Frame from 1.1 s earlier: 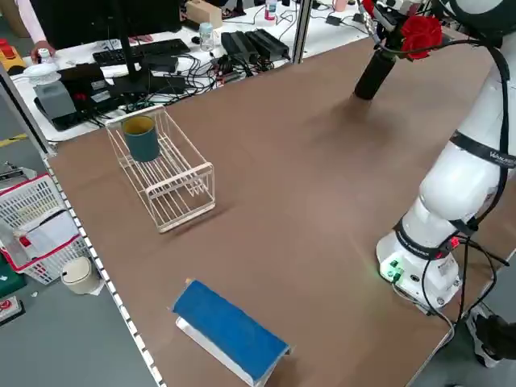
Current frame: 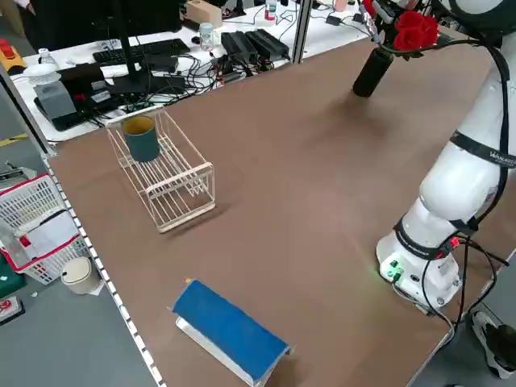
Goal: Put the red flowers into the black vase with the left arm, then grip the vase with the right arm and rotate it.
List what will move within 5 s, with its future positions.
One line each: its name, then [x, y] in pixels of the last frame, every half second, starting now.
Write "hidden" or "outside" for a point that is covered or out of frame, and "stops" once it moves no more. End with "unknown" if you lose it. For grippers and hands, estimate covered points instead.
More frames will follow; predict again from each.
red flowers: [412, 35] [411, 34] [411, 34] [409, 33] [407, 31] [403, 29] [398, 26] [395, 24] stops

